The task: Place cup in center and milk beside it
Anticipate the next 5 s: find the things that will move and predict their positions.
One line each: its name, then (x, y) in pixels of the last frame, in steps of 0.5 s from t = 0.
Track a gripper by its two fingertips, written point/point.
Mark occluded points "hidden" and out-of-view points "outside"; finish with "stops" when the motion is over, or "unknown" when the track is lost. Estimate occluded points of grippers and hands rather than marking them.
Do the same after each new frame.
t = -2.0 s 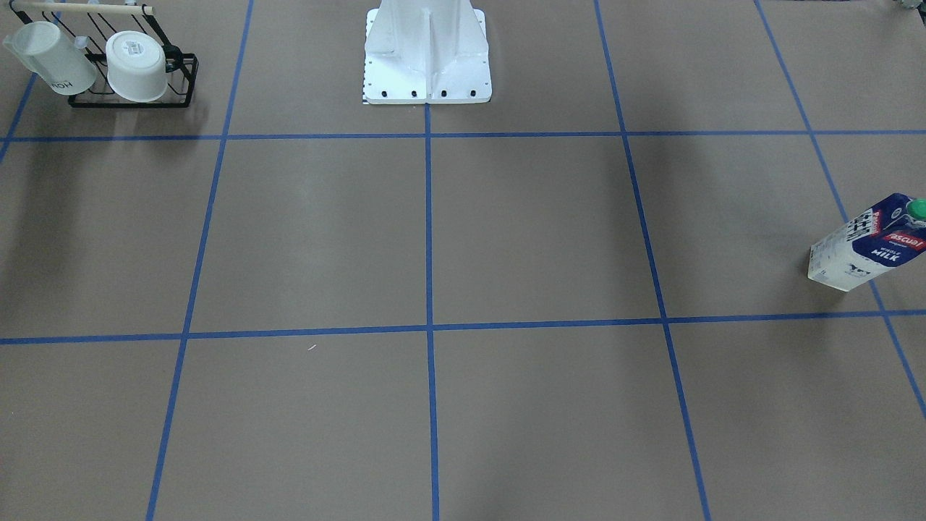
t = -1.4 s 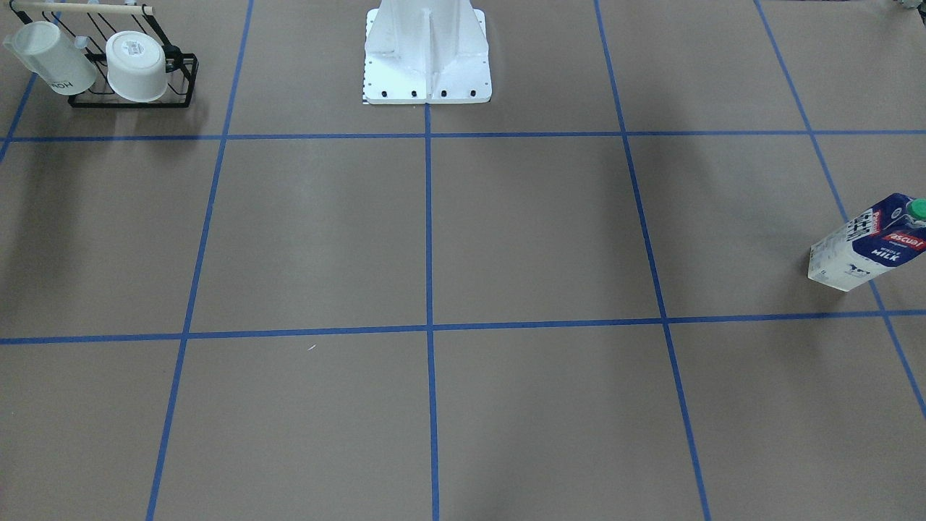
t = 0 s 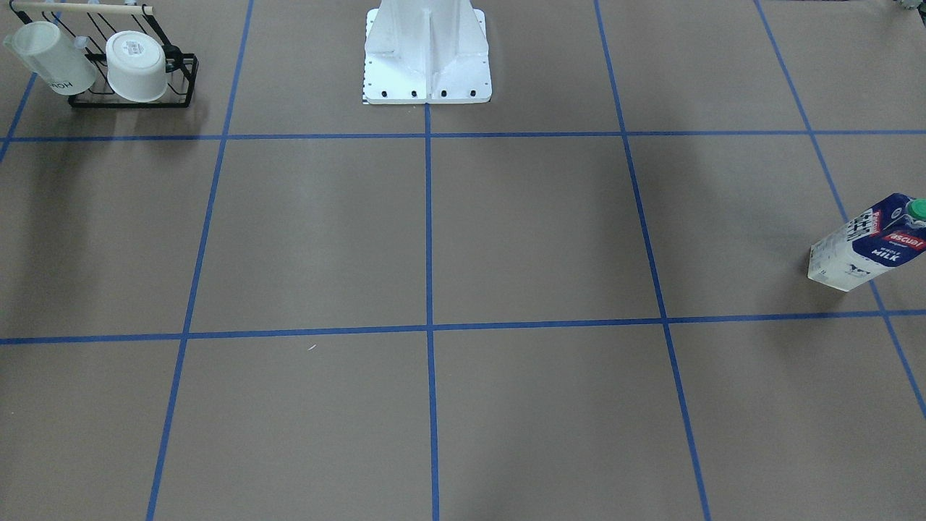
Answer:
white mug: hidden hidden hidden hidden hidden hidden hidden hidden (311, 253) (350, 241) (394, 226)
left gripper: outside outside outside outside outside outside outside outside (326, 239)/(336, 242) (366, 229)/(376, 231) (412, 217)/(421, 219)

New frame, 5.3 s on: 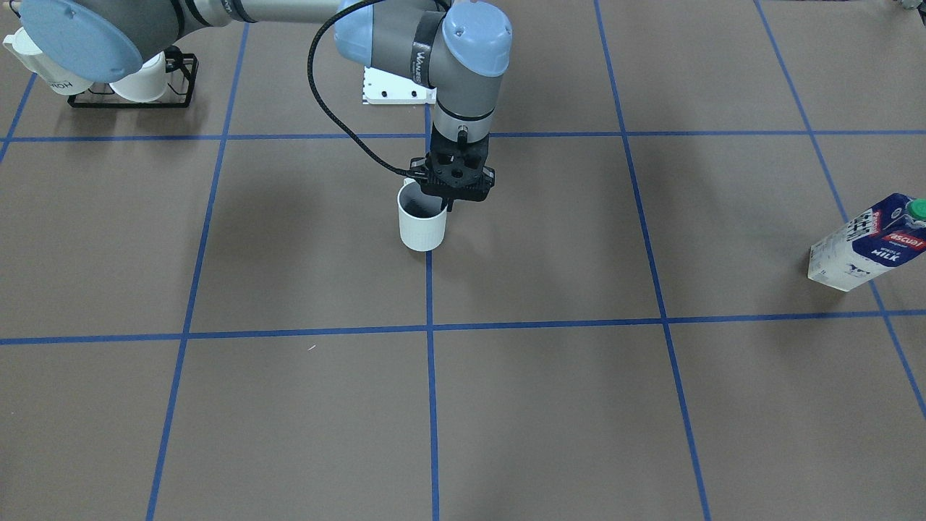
left gripper: (441, 210)/(450, 211) (441, 207)/(463, 209) (355, 224)/(382, 227) (211, 255)/(237, 257) (68, 286)/(92, 288) outside outside outside outside outside outside
right gripper: outside outside outside outside outside outside outside (906, 226)/(925, 239) (888, 226)/(925, 239) (871, 227)/(925, 239) (866, 231)/(922, 238)

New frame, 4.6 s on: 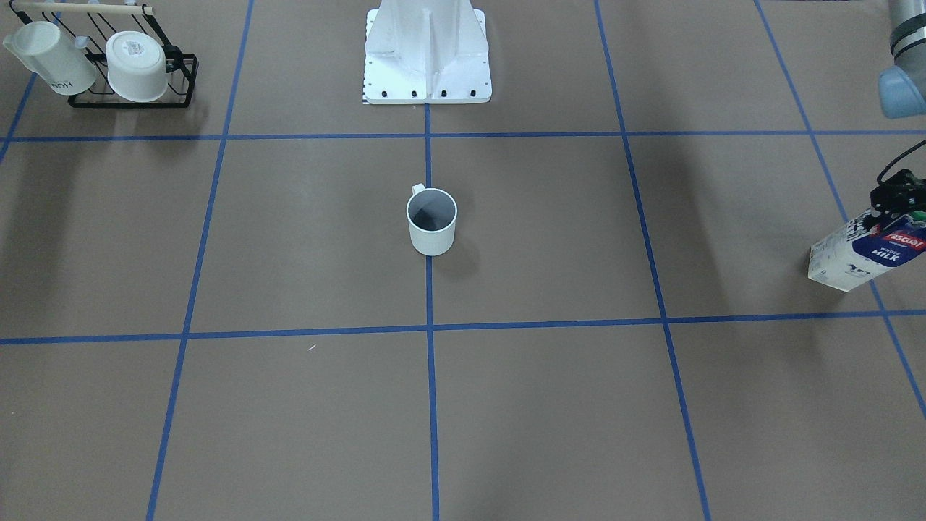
blue and white milk carton: (870, 243) (868, 244) (850, 245) (798, 247) (695, 232) (588, 215) (513, 202) (492, 197) stops
right gripper: (867, 227)/(925, 239) (866, 232)/(921, 238) (852, 233)/(904, 236) (812, 228)/(864, 232) (702, 212)/(750, 214) (587, 195)/(630, 195) (506, 183)/(545, 181) (483, 179)/(524, 177) (477, 175)/(529, 181) (530, 177)/(591, 186) (577, 179)/(645, 191)

